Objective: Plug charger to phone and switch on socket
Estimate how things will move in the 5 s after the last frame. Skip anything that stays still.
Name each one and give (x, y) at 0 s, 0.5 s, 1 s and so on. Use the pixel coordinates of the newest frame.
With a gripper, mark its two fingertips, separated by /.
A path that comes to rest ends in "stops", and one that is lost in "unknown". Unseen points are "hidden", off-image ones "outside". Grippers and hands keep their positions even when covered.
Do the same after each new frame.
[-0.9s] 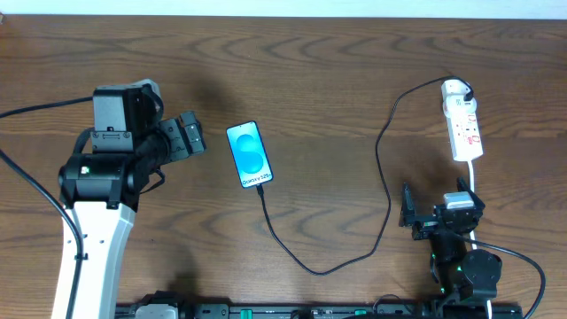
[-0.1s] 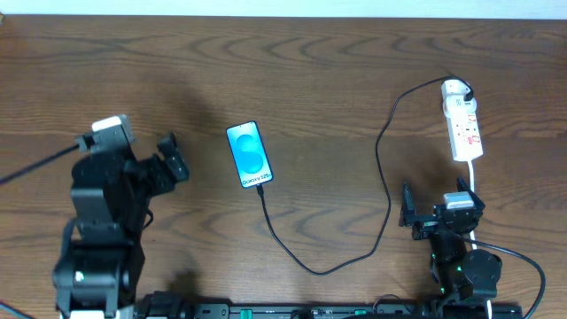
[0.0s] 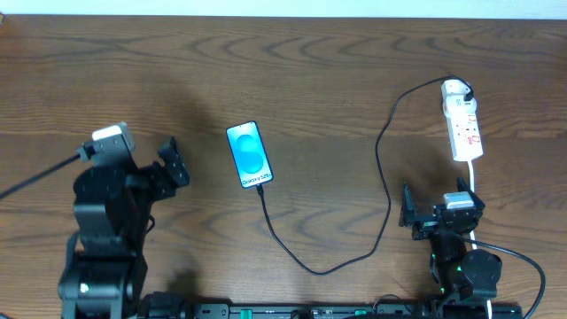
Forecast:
robot's left gripper: (120, 154)/(172, 141) (115, 159)/(166, 147) (122, 181)/(170, 169) (133, 188)/(178, 177) stops

